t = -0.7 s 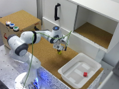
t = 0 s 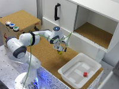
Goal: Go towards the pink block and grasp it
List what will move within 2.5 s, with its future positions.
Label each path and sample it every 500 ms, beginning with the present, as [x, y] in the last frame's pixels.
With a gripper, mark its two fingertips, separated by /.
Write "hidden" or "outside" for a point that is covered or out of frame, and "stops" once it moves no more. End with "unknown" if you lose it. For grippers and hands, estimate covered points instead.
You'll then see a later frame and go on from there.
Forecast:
gripper: [66, 45]/[60, 43] [69, 46]/[64, 43] [78, 54]/[74, 49] [84, 65]/[81, 59] [86, 72]/[84, 66] [86, 76]/[85, 69]

